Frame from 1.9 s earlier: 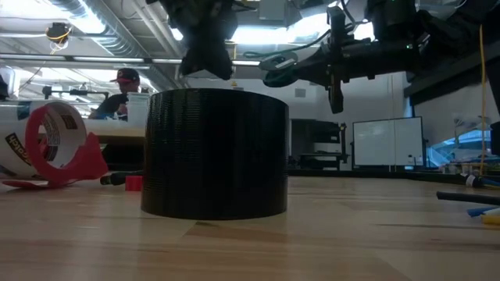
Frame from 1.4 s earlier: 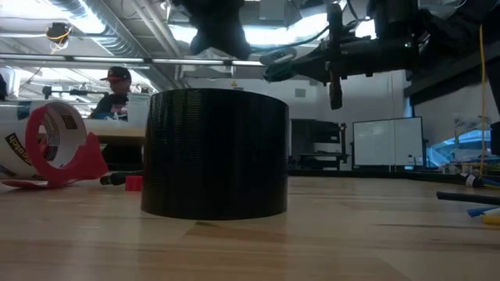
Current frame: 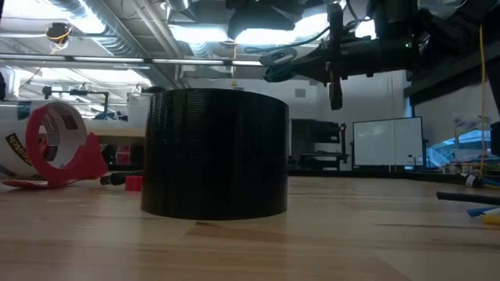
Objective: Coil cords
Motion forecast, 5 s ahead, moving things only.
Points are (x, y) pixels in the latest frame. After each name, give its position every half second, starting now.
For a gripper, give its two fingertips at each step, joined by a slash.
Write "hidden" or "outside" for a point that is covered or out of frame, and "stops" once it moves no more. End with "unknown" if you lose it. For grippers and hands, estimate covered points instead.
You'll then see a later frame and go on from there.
green cord: (283, 61) (282, 63) (282, 66) (281, 69) (282, 72) (283, 72) (277, 70) (274, 69) (279, 74) stops
black cord spool with white ends: (279, 63) (279, 65) (280, 68) (281, 70) (282, 73) (282, 73) (281, 64) (280, 57) (281, 62) (281, 66) (281, 72)
robot's left gripper: (294, 29)/(300, 18) (293, 28)/(300, 20) (294, 29)/(301, 24) (294, 44)/(301, 40) (295, 52)/(302, 50) (301, 55)/(304, 54) (298, 64)/(298, 63) (297, 89)/(298, 89) (313, 80)/(314, 80) (305, 81)/(305, 81) (293, 81)/(293, 81)
robot's right gripper: (288, 69)/(288, 70) (288, 69)/(288, 70) (288, 70)/(288, 70) (291, 73)/(291, 74) (292, 75)/(293, 75) (292, 75)/(292, 75) (292, 74)/(293, 74) (290, 59)/(291, 59) (290, 67)/(290, 67) (291, 73)/(291, 73) (291, 75)/(291, 75)

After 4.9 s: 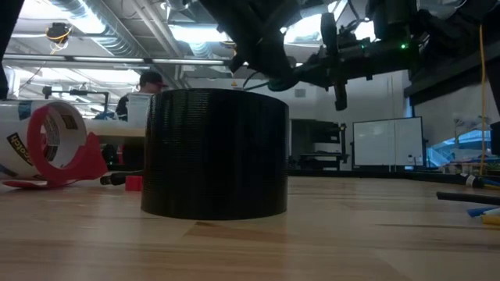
green cord: (274, 76) (282, 75) (282, 75) (283, 75) (285, 79) (286, 79) (285, 77) (285, 73) (285, 68) stops
robot's left gripper: (292, 81)/(292, 81) (310, 59)/(311, 59) (311, 57)/(311, 57) (318, 66)/(318, 66) (320, 63)/(320, 63) (317, 57)/(317, 57) (320, 52)/(320, 52) (315, 41)/(315, 41) (312, 47)/(312, 47) (312, 48)/(312, 48) (315, 43)/(315, 43)
robot's right gripper: (291, 75)/(291, 75) (291, 76)/(291, 77) (291, 77)/(291, 77) (291, 76)/(291, 76) (292, 79)/(292, 79) (292, 80)/(292, 80) (292, 79)/(292, 80) (293, 83)/(293, 83) (291, 75)/(291, 76) (289, 66)/(289, 67) (289, 65)/(289, 66)

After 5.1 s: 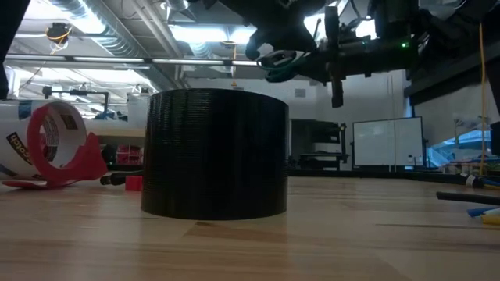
green cord: (284, 66) (284, 64) (284, 61) (284, 61) (282, 62) (281, 63) (280, 63) (278, 63) (277, 55) (278, 45) (278, 45)
black cord spool with white ends: (279, 64) (279, 63) (278, 59) (278, 59) (278, 63) (277, 63) (278, 63) (278, 63) (279, 53) (280, 39) (279, 39)
robot's left gripper: (316, 48)/(316, 48) (318, 46)/(318, 46) (322, 38)/(322, 38) (323, 37)/(323, 37) (310, 34)/(310, 34) (306, 41)/(306, 41) (290, 43)/(290, 43) (263, 47)/(263, 47) (244, 53)/(244, 53) (244, 51)/(244, 51) (256, 57)/(256, 57)
robot's right gripper: (289, 66)/(289, 67) (289, 65)/(289, 66) (288, 64)/(288, 65) (288, 65)/(288, 65) (288, 68)/(289, 68) (287, 67)/(287, 67) (287, 69)/(287, 69) (287, 68)/(287, 69) (288, 59)/(288, 59) (292, 42)/(292, 43) (288, 42)/(288, 42)

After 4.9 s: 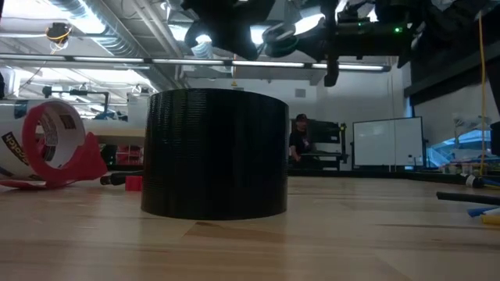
green cord: (278, 44) (277, 48) (281, 52) (281, 56) (282, 56) (282, 57) (283, 57) (285, 60) (286, 66) (285, 70) (285, 72)
black cord spool with white ends: (280, 38) (277, 44) (277, 50) (278, 56) (278, 55) (278, 55) (278, 55) (279, 59) (280, 66) (280, 71) (280, 73)
robot's left gripper: (256, 57)/(256, 57) (262, 56)/(262, 56) (281, 54)/(281, 54) (276, 50)/(276, 50) (283, 38)/(283, 38) (295, 33)/(295, 33) (300, 32)/(300, 32) (312, 38)/(312, 38) (305, 43)/(305, 43) (301, 48)/(301, 48) (294, 55)/(294, 55)
robot's right gripper: (289, 41)/(289, 41) (285, 47)/(285, 47) (284, 52)/(284, 53) (284, 57)/(284, 57) (284, 57)/(284, 57) (284, 58)/(284, 59) (283, 58)/(283, 59) (283, 63)/(283, 63) (283, 73)/(284, 73) (283, 73)/(283, 73) (284, 78)/(284, 78)

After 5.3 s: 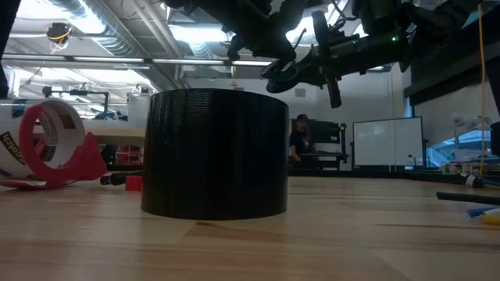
black cord spool with white ends: (280, 74) (280, 76) (280, 78) (280, 78) (280, 76) (282, 76) (283, 78) (287, 79) stops
robot's left gripper: (292, 55)/(293, 55) (297, 55)/(297, 55) (290, 61)/(297, 58) (290, 58)/(295, 55) (255, 64)/(260, 63) (195, 57)/(198, 58) (131, 44)/(134, 44) (128, 70)/(129, 67) (144, 56)/(143, 50) (146, 75)/(145, 72) (147, 81)/(147, 78)
robot's right gripper: (284, 78)/(284, 78) (284, 77)/(284, 78) (283, 79)/(284, 79) (283, 78)/(284, 78) (284, 82)/(284, 82) (282, 74)/(282, 75) (284, 81)/(284, 81) (289, 92)/(289, 92) (289, 87)/(289, 88) stops

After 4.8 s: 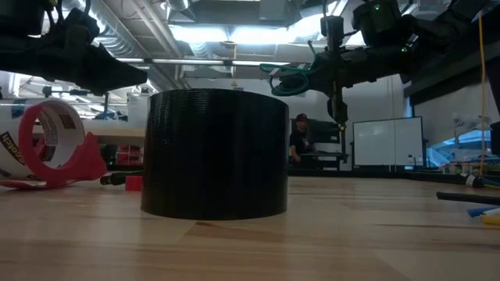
green cord: (288, 78) (288, 73) (288, 68) (288, 68) (290, 64) (305, 64) (340, 76) (367, 84) (376, 105) (370, 144) (351, 167)
black cord spool with white ends: (290, 80) (289, 75) (289, 70) (289, 69) (291, 65) (307, 64) (342, 74) (369, 82) (377, 101) (370, 137) (352, 160)
robot's left gripper: (147, 80)/(147, 78) (144, 97)/(143, 96) (139, 86)/(139, 84) (136, 69)/(136, 66) (139, 83)/(138, 81) stops
robot's right gripper: (289, 86)/(289, 86) (289, 86)/(289, 86) (288, 80)/(288, 80) (288, 78)/(288, 78) (288, 77)/(288, 78) (294, 72)/(294, 72) (339, 73)/(339, 74) (359, 96)/(359, 97) (369, 101)/(369, 102) (360, 134)/(360, 135) (349, 162)/(350, 162)

